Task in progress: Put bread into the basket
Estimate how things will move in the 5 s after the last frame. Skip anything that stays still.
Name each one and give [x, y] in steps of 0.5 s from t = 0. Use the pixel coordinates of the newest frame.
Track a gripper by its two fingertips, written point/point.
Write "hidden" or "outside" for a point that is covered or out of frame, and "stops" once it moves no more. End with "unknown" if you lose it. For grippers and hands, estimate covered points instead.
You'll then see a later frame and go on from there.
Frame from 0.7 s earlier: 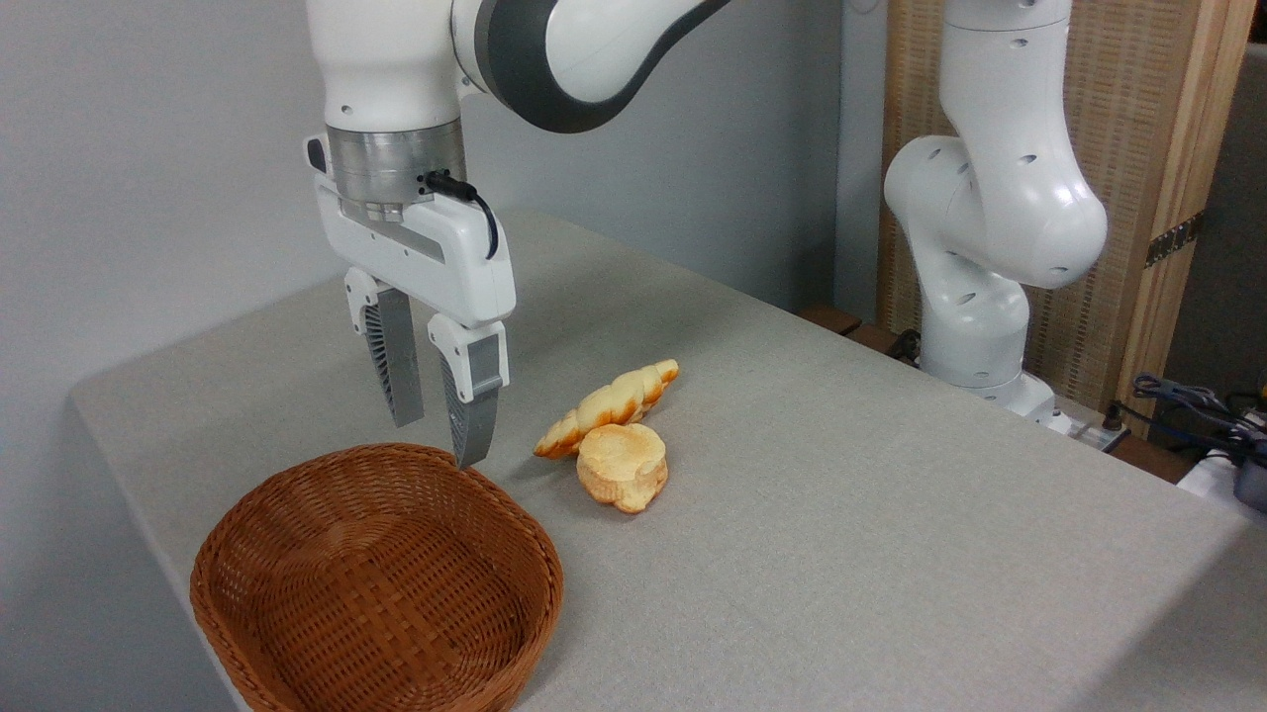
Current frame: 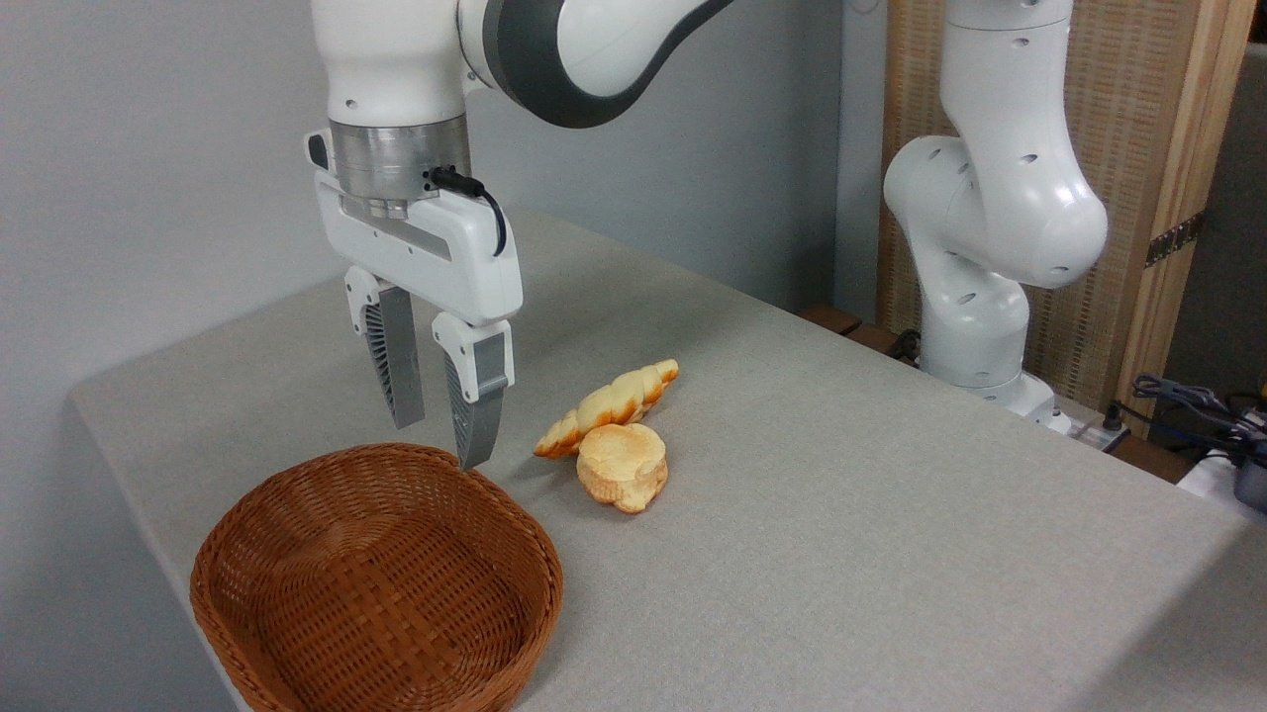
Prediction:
long twisted bread: [608, 407] [608, 407] [608, 407] [608, 407] [608, 407] [608, 407] [608, 407] [607, 407] [605, 406] [602, 404] [583, 399]
robot gripper: [408, 423]/[473, 467] [409, 423]/[473, 467] [423, 425]/[487, 467] [469, 423]/[532, 463] [534, 403]/[585, 442] [585, 384]/[623, 417] [605, 383]/[638, 413] [607, 386]/[638, 415] [605, 387]/[635, 415] [608, 392]/[631, 412] [594, 390]/[609, 402]

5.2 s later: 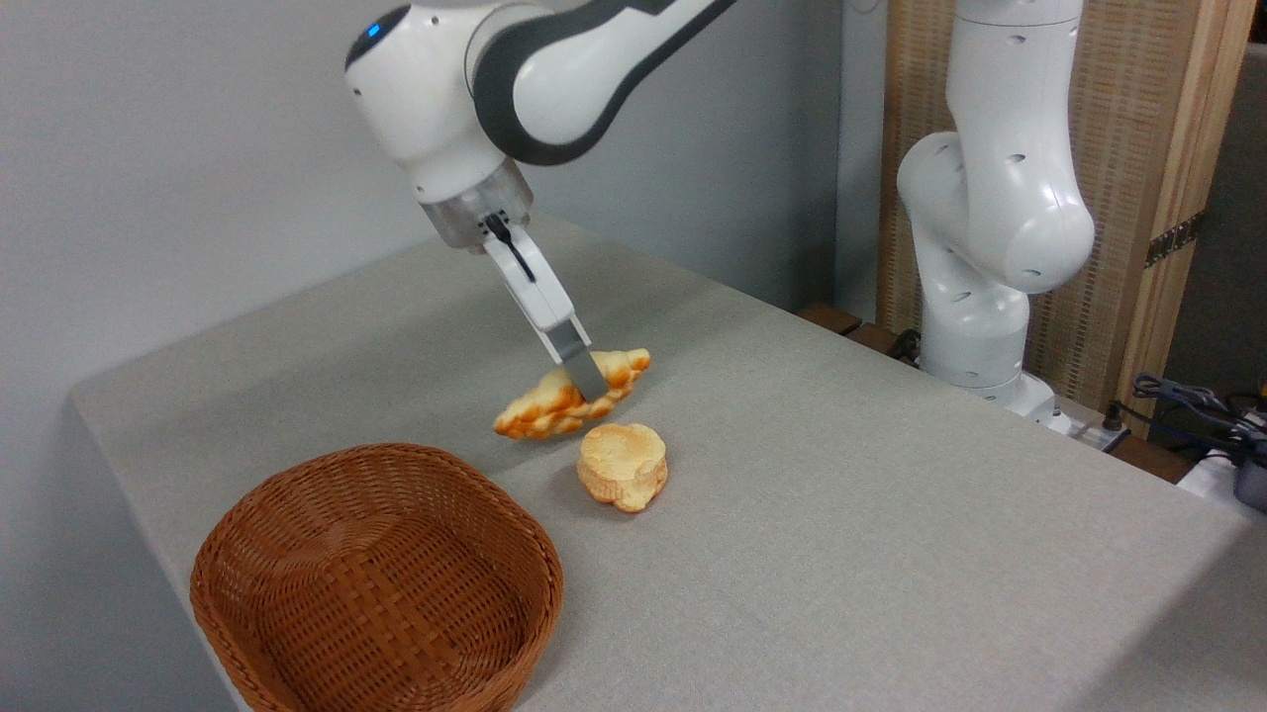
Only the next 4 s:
long twisted bread: [572, 396] [485, 362] [364, 435] [376, 510] [385, 572] stops
robot gripper: [582, 386]/[596, 398] [501, 354]/[513, 366] [390, 425]/[400, 443] [357, 444]/[378, 476] [337, 455]/[371, 498] [386, 420]/[442, 463] [436, 400]/[502, 440] stops

